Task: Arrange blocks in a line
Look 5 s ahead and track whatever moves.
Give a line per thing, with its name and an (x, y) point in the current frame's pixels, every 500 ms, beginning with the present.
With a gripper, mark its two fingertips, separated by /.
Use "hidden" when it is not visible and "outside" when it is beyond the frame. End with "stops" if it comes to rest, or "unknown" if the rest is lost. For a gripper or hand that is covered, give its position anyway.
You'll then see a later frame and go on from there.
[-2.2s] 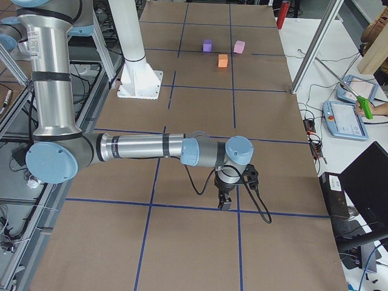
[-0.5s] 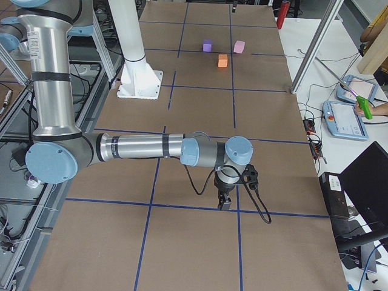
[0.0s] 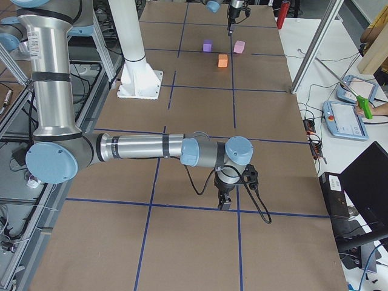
orange block: (223, 61) (223, 61) (223, 61) (223, 61) (223, 61) (224, 58) (225, 52) (227, 46) (227, 40) (228, 34) (226, 39)
right gripper: (230, 36)/(230, 33) (228, 44)/(228, 41) (227, 52)/(227, 48) (225, 59)/(225, 55) (225, 61)/(225, 57) (225, 60)/(225, 56) (226, 53)/(226, 50) (227, 47)/(227, 44) (227, 40)/(227, 37) (228, 35)/(228, 32) (226, 40)/(226, 37)

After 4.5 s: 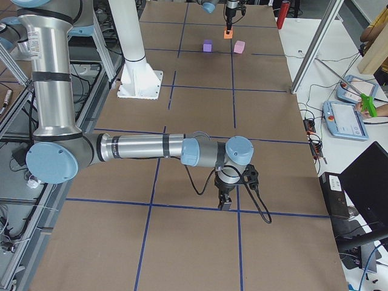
orange block: (228, 34) (227, 39) (225, 44) stops
right gripper: (228, 35)/(228, 32) (227, 39)/(227, 36) (225, 44)/(225, 41) (224, 48)/(224, 45) (223, 48)/(224, 44) (226, 38)/(227, 34) (229, 27)/(230, 24) (233, 17)/(233, 14) outside outside outside

